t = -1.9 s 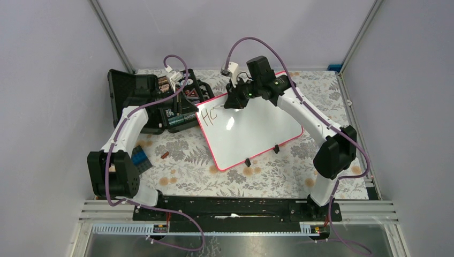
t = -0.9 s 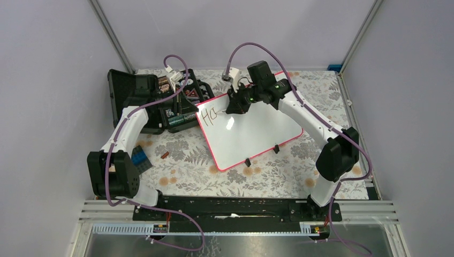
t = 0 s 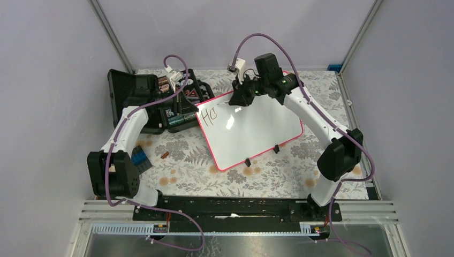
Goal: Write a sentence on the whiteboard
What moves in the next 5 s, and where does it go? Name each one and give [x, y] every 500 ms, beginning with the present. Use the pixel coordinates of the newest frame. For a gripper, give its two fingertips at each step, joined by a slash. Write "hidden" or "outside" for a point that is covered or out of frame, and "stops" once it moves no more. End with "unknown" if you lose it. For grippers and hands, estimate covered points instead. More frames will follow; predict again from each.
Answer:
white marker pen: [228, 103] [232, 115] [234, 126] [229, 110] [228, 108] [230, 107] [232, 110] [233, 113] [235, 111] stops
robot's right gripper: [229, 103]/[230, 102] [231, 112]/[231, 110] [235, 127]/[236, 125] [230, 109]/[230, 108] [229, 108]/[229, 107] [232, 105]/[232, 104] [234, 110]/[235, 109] [231, 115]/[232, 114] [236, 111]/[237, 110] [237, 110]/[237, 109] [240, 108]/[241, 107]

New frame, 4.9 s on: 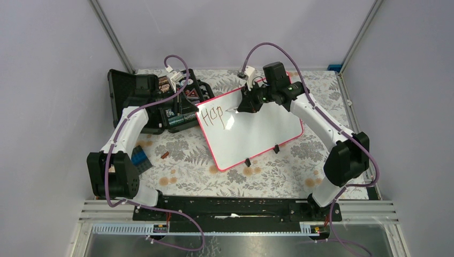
white marker pen: [237, 109] [241, 107] [241, 104] [237, 105] [236, 110] [240, 112] [242, 111] [243, 109] [247, 107] [250, 106] [250, 103]
robot's right gripper: [238, 109]/[239, 108] [243, 107]/[243, 106] [242, 103]/[243, 102] [236, 105]/[237, 104] [237, 112]/[238, 111] [240, 112]/[241, 110] [244, 110]/[244, 109] [244, 109]/[245, 108] [250, 105]/[251, 104] stops

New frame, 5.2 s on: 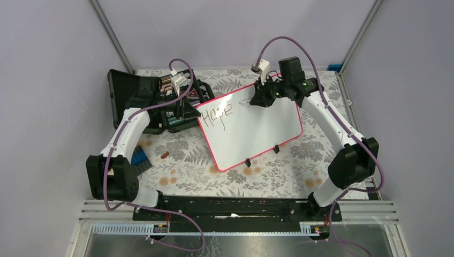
white marker pen: [250, 102] [250, 107] [250, 108] [250, 103] [253, 103] [254, 107] [256, 106] [256, 103] [259, 101] stops
robot's right gripper: [251, 103]/[251, 101] [251, 106]/[252, 105] [252, 108]/[253, 107] [251, 103]/[252, 101] [255, 103]/[256, 101] [256, 107]/[256, 106] [257, 106]/[258, 105] [257, 103]/[258, 101] [259, 101]/[260, 100] [263, 98]/[264, 97] [261, 96]/[262, 95]

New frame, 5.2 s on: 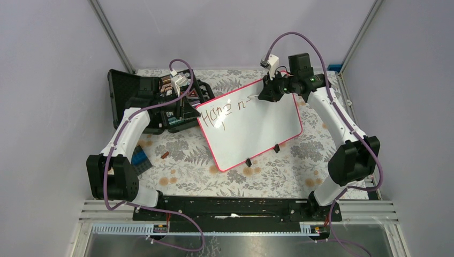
white marker pen: [258, 97] [258, 101] [260, 103] [262, 101] [265, 98] [264, 97] [264, 102] [267, 100] [269, 97] stops
robot's right gripper: [259, 97]/[260, 96] [258, 104]/[259, 103] [260, 103]/[261, 102] [263, 102]/[264, 101] [266, 98]/[267, 97] [265, 96]/[266, 95] [266, 103]/[267, 102] [269, 101]/[269, 100] [269, 96]/[270, 95] stops

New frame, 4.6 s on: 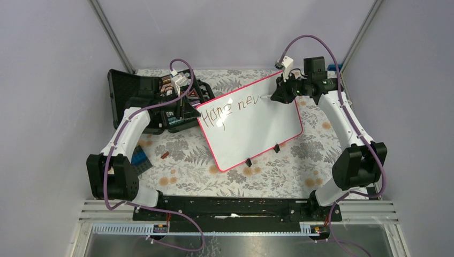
white marker pen: [270, 98] [272, 98] [274, 94] [273, 94] [271, 98] [272, 101] [276, 97] stops
robot's right gripper: [272, 98]/[273, 97] [273, 98]/[274, 97] [275, 94]/[276, 93] [274, 94]/[274, 93] [272, 99]/[273, 98] [273, 101]/[274, 100] [277, 100]/[278, 99] [281, 93]/[282, 92] stops

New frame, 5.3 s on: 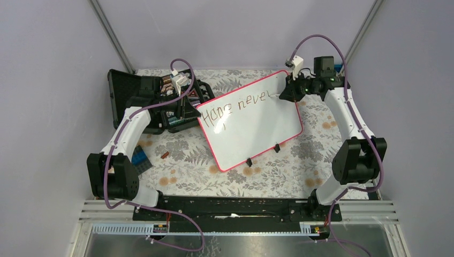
white marker pen: [279, 97] [279, 99] [279, 92] [282, 90] [275, 94] [257, 115] [240, 135] [236, 137] stops
robot's left gripper: [200, 113]/[201, 114] [200, 113]/[201, 114] [201, 113]/[201, 114] [201, 113]/[201, 114] [200, 113]/[203, 115] [194, 121]/[200, 125] [198, 123]/[203, 127] [204, 124]/[207, 127] stops
robot's right gripper: [280, 97]/[281, 96] [280, 99]/[281, 98] [280, 93]/[281, 92] [283, 90]/[284, 89] [276, 94]/[277, 92] [254, 121]/[255, 120] [239, 135]/[239, 134] [237, 138]/[238, 136] [237, 135]/[237, 134] stops

